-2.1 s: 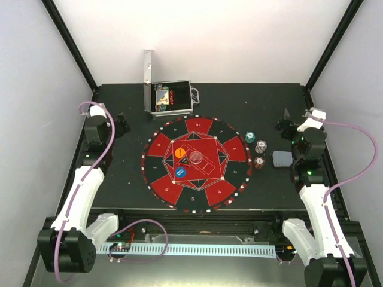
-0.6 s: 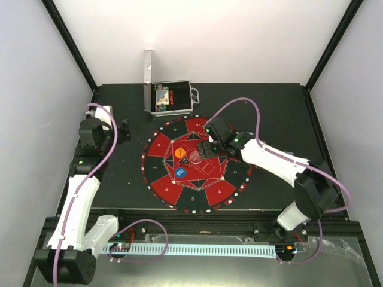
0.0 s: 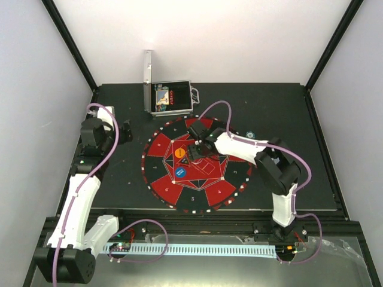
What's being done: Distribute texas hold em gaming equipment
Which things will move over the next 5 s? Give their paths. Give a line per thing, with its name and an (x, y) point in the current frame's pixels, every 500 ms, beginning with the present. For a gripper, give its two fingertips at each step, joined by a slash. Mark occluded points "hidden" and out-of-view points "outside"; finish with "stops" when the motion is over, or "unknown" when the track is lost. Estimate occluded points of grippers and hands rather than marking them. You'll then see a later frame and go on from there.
clear round dealer button: (196, 157) (196, 157) (196, 157) (196, 157) hidden hidden (217, 138) stops
right gripper: (191, 161)/(189, 148) (191, 164)/(187, 152) (193, 163)/(190, 152) (199, 159)/(196, 150) (213, 150)/(210, 140) (214, 146)/(211, 136) (214, 143)/(211, 132) (210, 140)/(207, 129) (199, 143)/(196, 131) (177, 167)/(171, 156) (178, 167)/(172, 159)

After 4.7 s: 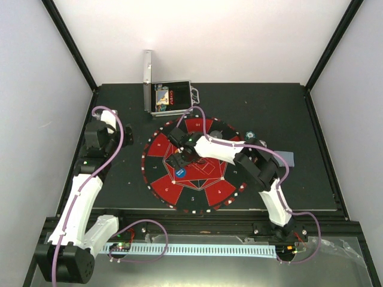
black triangular all-in marker: (184, 161) (184, 161) hidden hidden (224, 145) (224, 145) hidden hidden (224, 145) stops
right gripper: (177, 169)/(170, 159) (179, 166)/(174, 158) (200, 159)/(197, 150) (216, 152)/(213, 142) (219, 148)/(216, 139) (214, 150)/(210, 138) (200, 159)/(195, 150) (186, 168)/(179, 161) (182, 174)/(174, 167) (183, 178)/(176, 170) (187, 181)/(180, 173)

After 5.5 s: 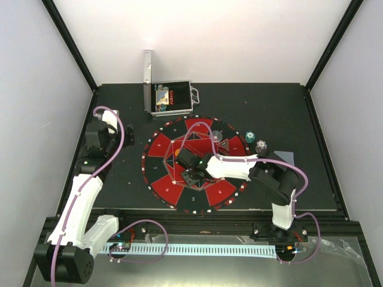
orange big blind button: (180, 153) (180, 153) (180, 153) (180, 153) hidden hidden hidden hidden hidden (165, 160) (165, 160)
right gripper: (191, 185)/(185, 177) (198, 188)/(191, 180) (198, 187)/(190, 176) (189, 173)/(182, 162) (183, 164)/(176, 154) (181, 160)/(174, 152) (177, 160)/(170, 153) (171, 165)/(164, 157) (173, 170)/(164, 161) (184, 172)/(175, 162) (236, 162)/(232, 150)

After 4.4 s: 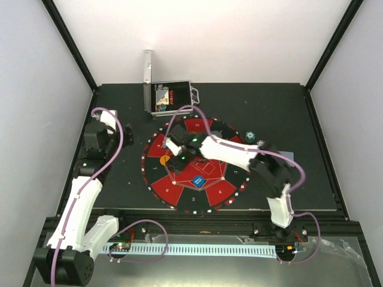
right gripper: (177, 173)/(167, 164) (229, 163)/(224, 152) (260, 159)/(258, 147) (257, 165)/(254, 154) (258, 165)/(255, 156) (258, 165)/(256, 156) (253, 156)/(251, 147) (229, 168)/(225, 159) (209, 187)/(204, 178) (195, 200)/(189, 192) (191, 201)/(183, 192)

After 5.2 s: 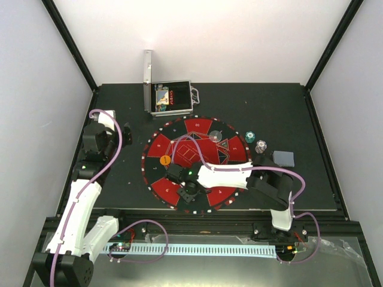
left gripper: (127, 124)/(130, 142) (126, 123)/(130, 142) (126, 123)/(130, 142) (125, 123)/(130, 142) (125, 123)/(130, 142) (125, 123)/(130, 142) (125, 123)/(130, 142) (122, 123)/(127, 142) (114, 125)/(120, 141) stops
right gripper: (189, 200)/(181, 191) (192, 194)/(184, 183) (248, 167)/(246, 154) (254, 167)/(252, 154) (256, 167)/(254, 156) (257, 167)/(255, 157) (252, 165)/(250, 155) (219, 164)/(216, 154) (168, 177)/(163, 168) (161, 178)/(155, 170) (161, 178)/(153, 168)

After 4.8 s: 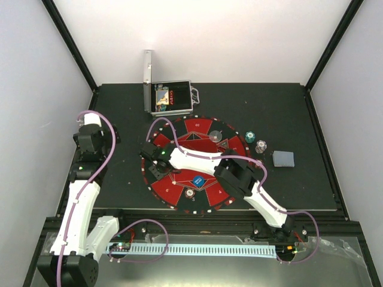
right gripper: (160, 178)/(153, 168) (163, 179)/(155, 168) (214, 171)/(210, 157) (249, 167)/(247, 153) (256, 168)/(254, 156) (256, 168)/(254, 158) (256, 168)/(254, 158) (257, 166)/(255, 156) (241, 151)/(239, 142) (230, 140)/(228, 130) (227, 137)/(225, 127)

